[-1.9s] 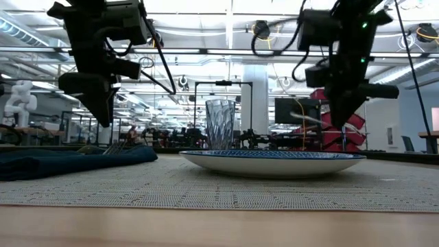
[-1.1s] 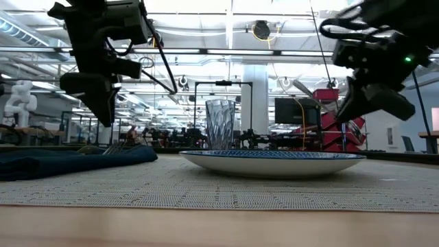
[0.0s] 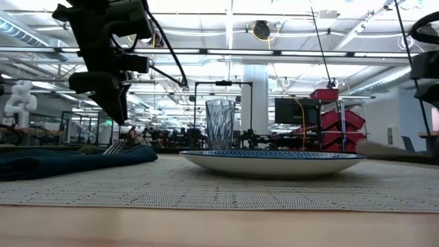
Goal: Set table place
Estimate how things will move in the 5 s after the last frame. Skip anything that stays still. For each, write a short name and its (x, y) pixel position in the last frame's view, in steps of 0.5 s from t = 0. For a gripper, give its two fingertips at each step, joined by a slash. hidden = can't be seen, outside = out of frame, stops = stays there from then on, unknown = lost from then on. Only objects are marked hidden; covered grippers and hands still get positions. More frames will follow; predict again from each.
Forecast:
metal spoon: (408, 152) (424, 172) (425, 172) (432, 174) (433, 174) (429, 173) (426, 173) stops
robot's left gripper: (125, 121)/(122, 124) (129, 120)/(125, 123) (130, 120)/(127, 123) (132, 119)/(129, 122) (133, 119)/(131, 122) (133, 119)/(131, 122) (133, 119)/(131, 122) (134, 119)/(131, 122) (143, 116)/(139, 119) (131, 121)/(126, 123) (98, 126)/(85, 127)
robot's right gripper: (438, 160)/(438, 160) outside outside outside outside outside outside outside (419, 125)/(425, 132) (416, 134)/(434, 141) (437, 157)/outside

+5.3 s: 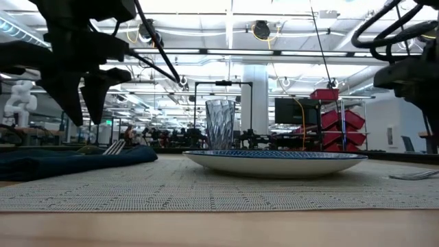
white plate with blue pattern: (275, 163) (284, 163) (294, 163) (296, 163) (275, 163) (267, 163) stops
grey woven placemat: (239, 182) (247, 183) (256, 184) (258, 185) (237, 182) (229, 180) stops
robot's left gripper: (96, 125)/(81, 125) (99, 124)/(85, 125) (104, 122)/(90, 123) stops
robot's right gripper: outside outside outside (431, 168)/outside outside (425, 144)/(432, 146) outside outside outside outside outside

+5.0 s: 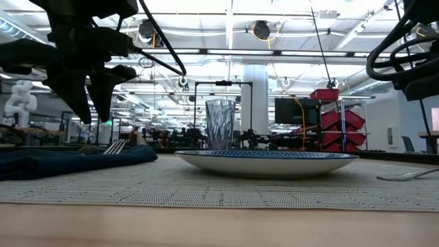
metal spoon: (420, 174) (420, 173) (421, 170) (418, 169) (418, 169) (418, 169) (418, 169) (414, 167) (407, 165) (412, 163) (417, 144)
white plate with blue pattern: (267, 163) (267, 163) (267, 163) (267, 163) (267, 163) (267, 163) (267, 163) (267, 163) (267, 163) (288, 163) (288, 163)
grey woven placemat: (229, 180) (229, 180) (229, 180) (229, 180) (229, 180) (229, 180) (229, 180) (229, 180) (229, 180) (247, 181) (247, 181)
robot's right gripper: outside outside (432, 165)/(432, 165) (428, 157)/(428, 157) (413, 142)/(419, 143) (412, 149)/(437, 152) (412, 169)/(429, 169) (407, 169)/(416, 169) (416, 176)/(418, 176) (422, 172)/(423, 172) (415, 149)/(416, 149)

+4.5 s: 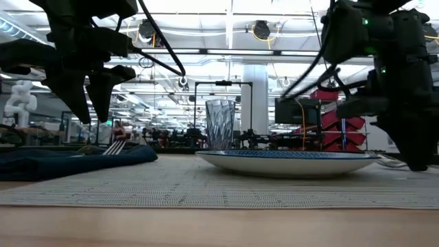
metal spoon: (412, 163) (417, 144) (421, 142) (423, 156) (423, 164) stops
robot's left gripper: (103, 123)/(88, 124) (103, 123)/(88, 124) (102, 123)/(88, 124) (102, 123)/(88, 124) (102, 123)/(87, 124) (104, 122)/(89, 123) (122, 115)/(109, 116) (120, 121)/(107, 122) (119, 127)/(106, 128) (122, 125)/(110, 126) (123, 125)/(111, 126)
robot's right gripper: (422, 172)/(423, 172) (415, 149)/(416, 149) outside (438, 156)/outside (421, 157)/(430, 157) (366, 146)/(374, 148) (330, 146)/(336, 147) (301, 138)/(309, 140) (291, 146)/(305, 151) (267, 142)/(278, 146) (268, 157)/(280, 159)

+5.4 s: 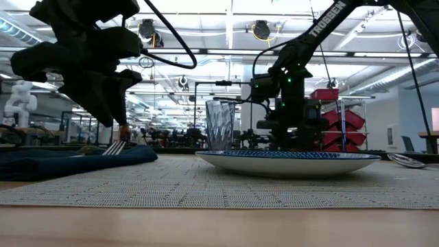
robot's right gripper: (287, 161)/(299, 160) (290, 161)/(302, 159) (276, 152)/(285, 150) (279, 141)/(288, 139) (291, 148)/(300, 149) (299, 157)/(307, 157) (308, 160)/(316, 160) (316, 161)/(324, 159) (316, 150)/(325, 150) (314, 147)/(324, 147) (318, 161)/(329, 161)

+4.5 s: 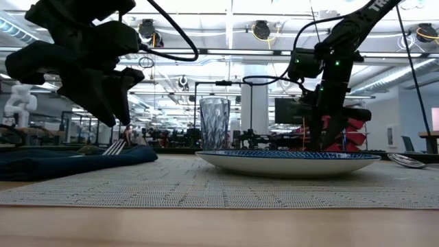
metal spoon: (423, 164) (423, 164) (423, 164) (425, 164) (428, 165) (428, 165) (428, 165) (428, 165) (429, 165) (432, 165) (435, 165)
robot's left gripper: (126, 124)/(114, 126) (129, 123)/(116, 124) (129, 122)/(116, 124) (129, 123)/(116, 124) (129, 122)/(116, 123) (144, 110)/(132, 111) (197, 85)/(191, 87) (239, 57)/(237, 56) (236, 21)/(233, 14) (227, 4)/outside outside
robot's right gripper: (314, 147)/(324, 147) (318, 161)/(329, 161) (324, 164)/(324, 163) (323, 159)/(323, 159) (320, 149)/(320, 149) (311, 149)/(315, 149) (307, 149)/(316, 149) (308, 149)/(317, 149) (320, 164)/(328, 163) (328, 165)/(328, 165) (337, 148)/(337, 148)

